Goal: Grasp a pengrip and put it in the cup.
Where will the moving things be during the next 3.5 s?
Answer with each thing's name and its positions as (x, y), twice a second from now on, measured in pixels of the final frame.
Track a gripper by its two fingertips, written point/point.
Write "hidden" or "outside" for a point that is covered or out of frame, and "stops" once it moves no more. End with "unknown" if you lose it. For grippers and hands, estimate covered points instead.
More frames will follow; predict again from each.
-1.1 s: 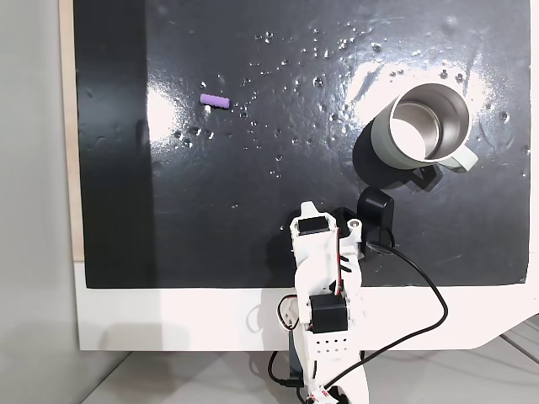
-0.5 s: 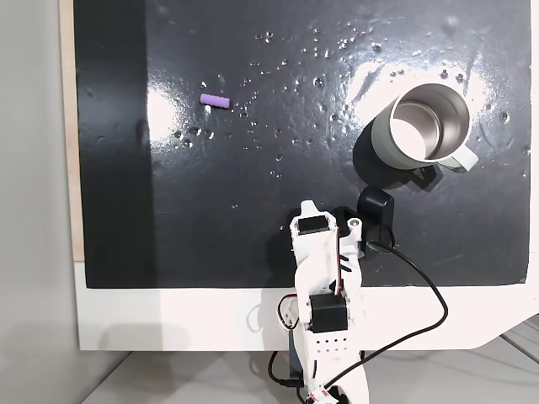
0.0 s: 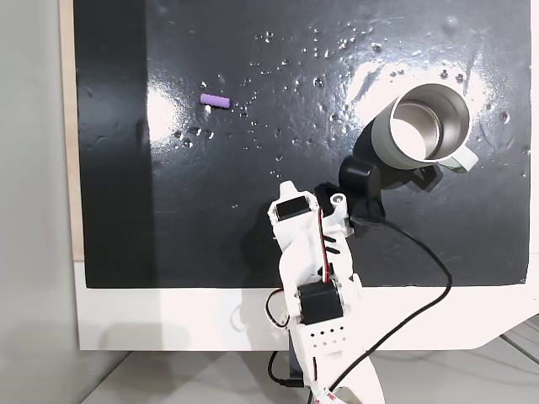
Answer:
gripper: (293, 183)/(293, 183) (260, 135)/(260, 134) (237, 111)/(237, 110) (223, 100)/(226, 78) (213, 113)/(215, 90) (220, 116)/(221, 115) (225, 105)/(225, 104) (328, 82)/(328, 81)

